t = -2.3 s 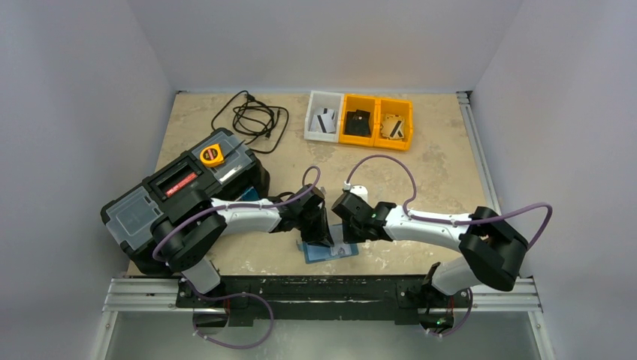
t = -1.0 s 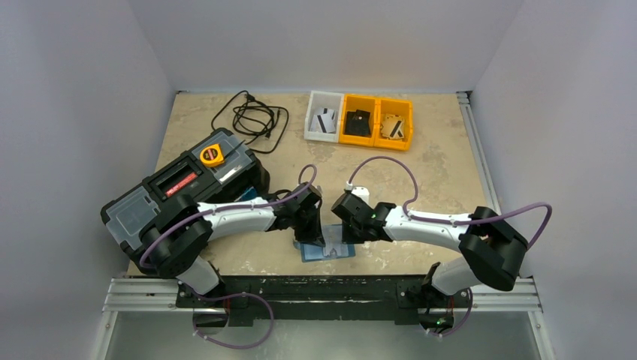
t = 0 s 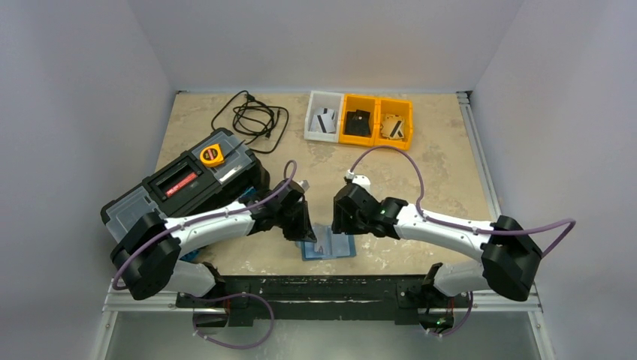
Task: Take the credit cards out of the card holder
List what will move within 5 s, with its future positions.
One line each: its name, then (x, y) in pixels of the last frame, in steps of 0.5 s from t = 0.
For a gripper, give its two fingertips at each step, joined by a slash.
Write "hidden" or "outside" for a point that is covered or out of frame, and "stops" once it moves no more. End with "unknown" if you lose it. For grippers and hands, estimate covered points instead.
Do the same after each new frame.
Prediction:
silver credit card: (320, 239) (323, 223) (326, 208) (327, 205) (329, 203) (329, 200) (323, 144) (324, 127) (326, 122) stops
robot's left gripper: (315, 240)/(316, 239) (314, 217)/(315, 216) (319, 210)/(319, 210) (319, 209)/(320, 209) (321, 208)/(321, 208) (307, 217)/(320, 209) (284, 220)/(305, 214) (274, 225)/(295, 219) (272, 227)/(294, 221) (274, 228)/(296, 223) (297, 233)/(322, 235)
robot's right gripper: (334, 226)/(348, 226) (330, 200)/(343, 203) (326, 195)/(333, 197) (330, 196)/(337, 197) (328, 204)/(330, 205) (329, 204)/(329, 205) (321, 145)/(321, 145) (323, 109)/(323, 110) (321, 110)/(327, 114) (325, 110)/(335, 116) (344, 135)/(358, 142)

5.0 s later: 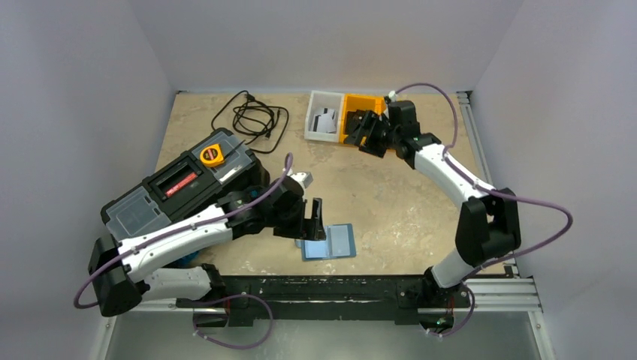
robot's left gripper: (300, 234)/(324, 236) (322, 236)/(347, 244) (334, 239)/(349, 247) (334, 243)/(344, 249) (338, 245)/(339, 245) (337, 241)/(338, 241) (339, 242)/(340, 243) (328, 241)/(334, 242) (310, 232)/(317, 233) (313, 235)/(321, 237) (341, 240)/(353, 248)
robot's right gripper: (346, 141)/(360, 148) (365, 193)/(377, 198) (371, 219)/(383, 226) (372, 221)/(384, 228) (372, 223)/(382, 229) (358, 231)/(364, 233) (348, 235)/(351, 237) (342, 236)/(345, 237) (326, 239)/(329, 240) (334, 223)/(339, 225) (369, 224)/(378, 229)

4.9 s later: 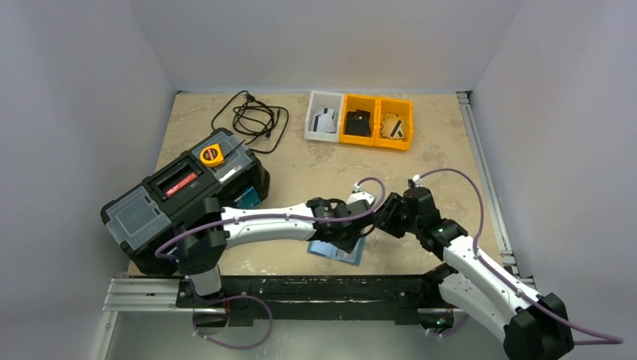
robot's left gripper: (338, 238)/(349, 245) (342, 246)/(353, 255) (345, 250)/(350, 254) (345, 250)/(345, 250) (337, 240)/(338, 241) (323, 238)/(323, 238) (314, 236)/(315, 237) (314, 238)/(315, 238) (314, 239)/(314, 239) (314, 239)/(315, 239) (309, 235)/(310, 235)
robot's right gripper: (367, 219)/(376, 224) (373, 232)/(382, 237) (374, 231)/(383, 237) (369, 231)/(377, 237) (362, 236)/(371, 240) (352, 240)/(357, 242) (350, 239)/(356, 241) (348, 238)/(355, 241) (337, 237)/(347, 241) (332, 235)/(338, 237) (319, 234)/(325, 236)

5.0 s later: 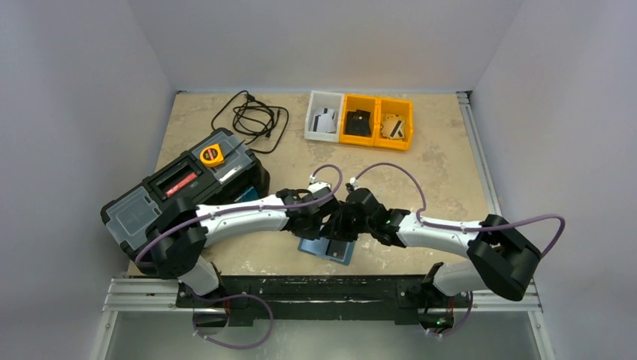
black credit card: (338, 246) (337, 246) (337, 246) (337, 245) (337, 245) (337, 245) (335, 244) (334, 243) (330, 243) (324, 241) (318, 237)
robot's left gripper: (309, 235)/(310, 236) (301, 233)/(303, 234) (315, 239)/(317, 240) (325, 241)/(326, 242) (327, 241)/(329, 241) (326, 240)/(330, 241) (325, 242)/(329, 242) (326, 243)/(327, 243) (323, 241)/(324, 241) (317, 239)/(317, 239) (312, 235)/(312, 235)
robot's right gripper: (319, 234)/(326, 236) (307, 234)/(319, 237) (316, 228)/(330, 232) (340, 241)/(348, 243) (344, 244)/(350, 246) (345, 245)/(347, 245) (344, 243)/(345, 244) (344, 243)/(345, 243) (346, 241)/(347, 242) (347, 240)/(348, 240) (346, 235)/(351, 237)

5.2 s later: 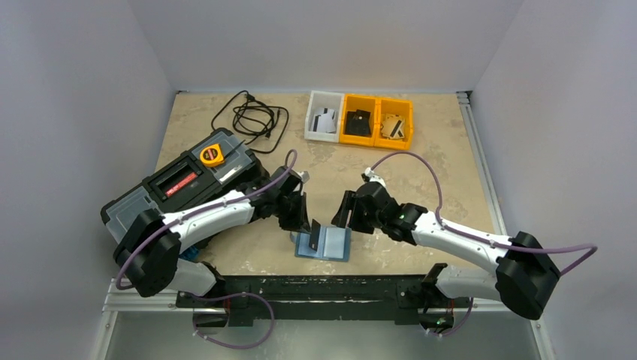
black credit card: (315, 236) (318, 215) (324, 203) (332, 191) (348, 148) (356, 125) stops
robot's left gripper: (310, 231)/(311, 231) (308, 213)/(309, 213) (315, 201)/(316, 200) (310, 208)/(316, 204) (288, 206)/(308, 201) (276, 214)/(298, 211) (269, 220)/(292, 218) (270, 228)/(291, 227) (279, 232)/(295, 233) (285, 234)/(298, 235) (290, 239)/(292, 239)
robot's right gripper: (333, 221)/(349, 224) (324, 202)/(338, 208) (321, 197)/(326, 201) (323, 200)/(324, 200) (353, 139)/(354, 139) (353, 113)/(354, 114) (355, 115)/(361, 119) (359, 107)/(370, 114) (354, 170)/(368, 175) (346, 239)/(362, 244) (338, 241)/(354, 247)

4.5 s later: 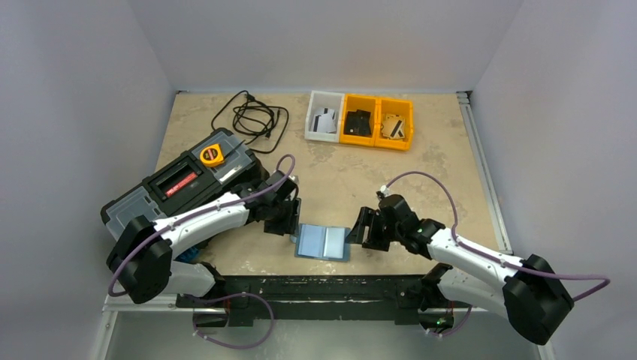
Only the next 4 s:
robot's left gripper: (284, 234)/(298, 235) (290, 239)/(292, 239) (295, 241)/(296, 241) (303, 243)/(305, 243) (307, 243)/(308, 243) (307, 243)/(309, 243) (299, 238)/(306, 238) (284, 215)/(303, 216) (249, 190)/(280, 191)
robot's right gripper: (346, 239)/(362, 244) (338, 241)/(354, 247) (334, 236)/(349, 242) (325, 229)/(339, 235) (310, 231)/(325, 237) (309, 231)/(324, 239) (310, 230)/(326, 238) (304, 214)/(323, 222) (318, 171)/(343, 174)

